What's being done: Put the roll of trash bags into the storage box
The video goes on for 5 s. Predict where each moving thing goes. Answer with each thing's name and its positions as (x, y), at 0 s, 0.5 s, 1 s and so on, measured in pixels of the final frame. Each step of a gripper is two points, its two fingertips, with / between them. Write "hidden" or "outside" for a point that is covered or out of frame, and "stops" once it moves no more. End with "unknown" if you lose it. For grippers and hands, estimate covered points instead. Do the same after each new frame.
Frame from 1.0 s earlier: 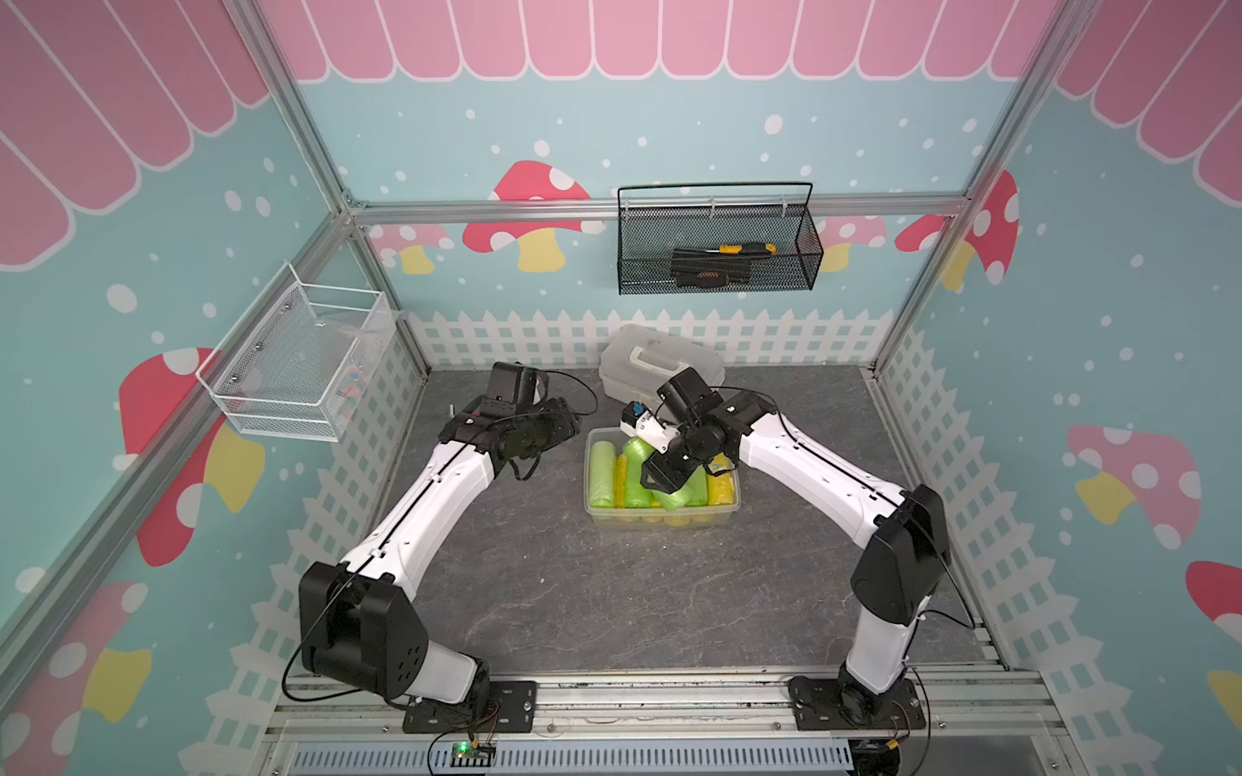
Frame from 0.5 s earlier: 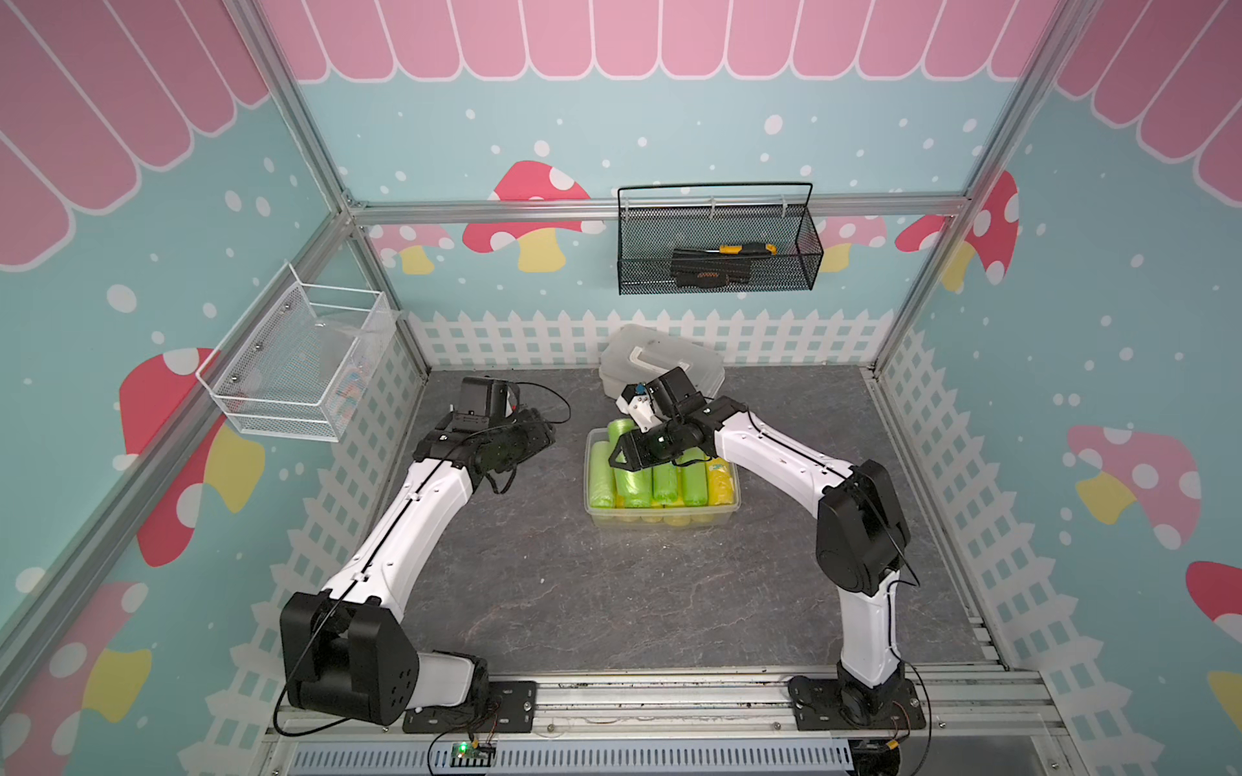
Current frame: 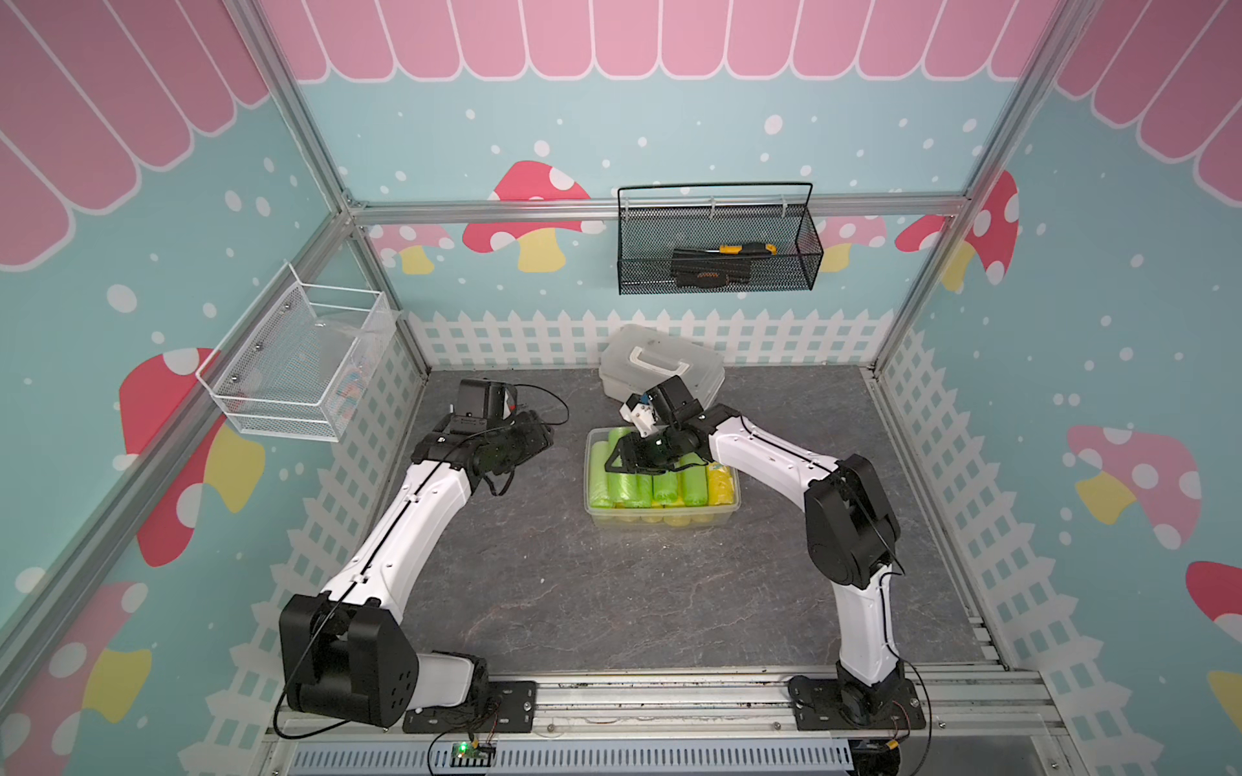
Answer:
robot's left gripper: (527, 446)/(551, 431) (528, 446)/(552, 431) (536, 444)/(559, 430) (600, 454)/(603, 453) (633, 463)/(636, 462) (634, 466)/(636, 465) (637, 466)/(639, 464) (643, 469)/(645, 468) (643, 470)/(646, 468) (643, 470)/(649, 467) (629, 467)/(643, 459)
robot's right gripper: (607, 467)/(624, 468) (606, 468)/(630, 470) (628, 456)/(656, 457) (702, 433)/(729, 435) (733, 452)/(760, 456) (737, 454)/(763, 458) (737, 456)/(764, 460) (738, 460)/(764, 464) (740, 461)/(766, 465) stops

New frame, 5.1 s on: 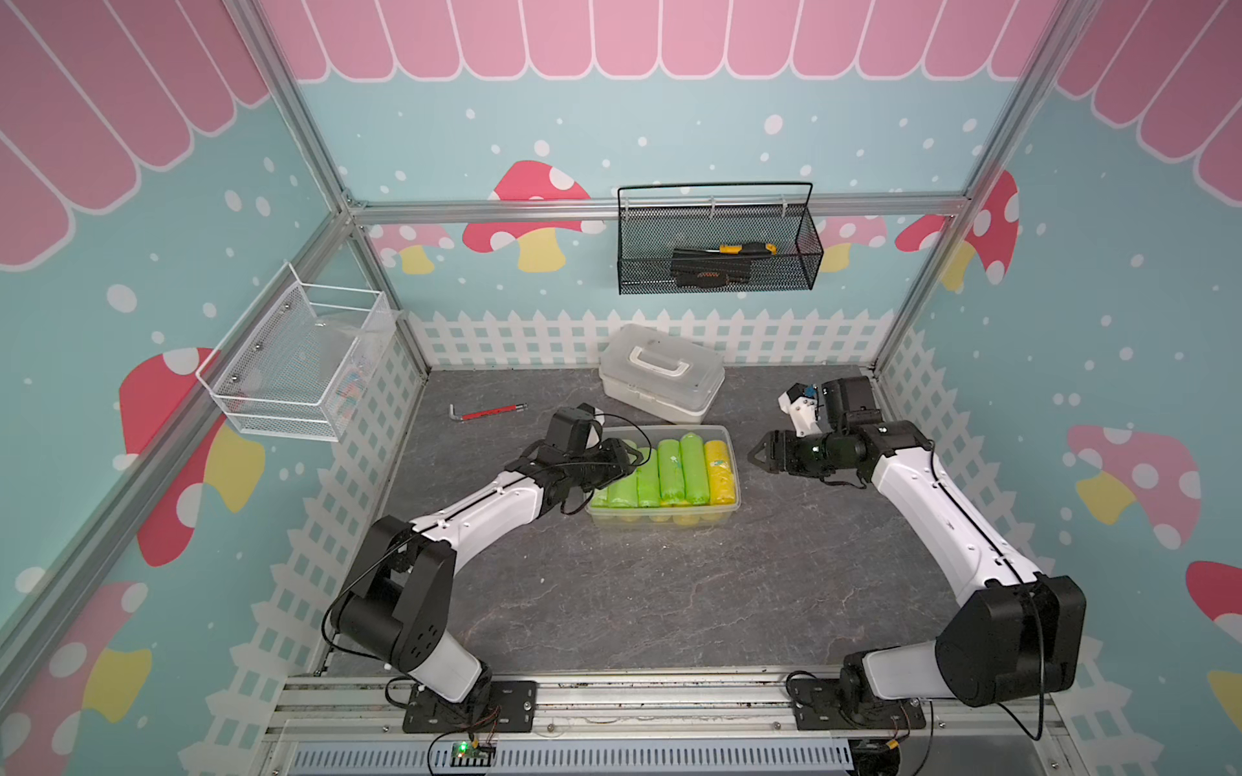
robot's left gripper: (627, 465)/(641, 458) (619, 448)/(633, 440) (632, 451)/(642, 445) (631, 454)/(641, 448) (631, 454)/(641, 449) (632, 455)/(642, 449) (623, 455)/(643, 446) (517, 431)/(561, 418) (471, 479)/(520, 471) (466, 469)/(512, 459) (467, 467)/(513, 457)
robot's right gripper: (750, 457)/(777, 461) (755, 455)/(783, 458) (758, 460)/(785, 464) (762, 459)/(789, 463) (766, 458)/(793, 463) (768, 459)/(795, 464) (769, 458)/(801, 463) (776, 473)/(819, 469) (781, 491)/(826, 480) (781, 473)/(826, 463) (781, 469)/(827, 459)

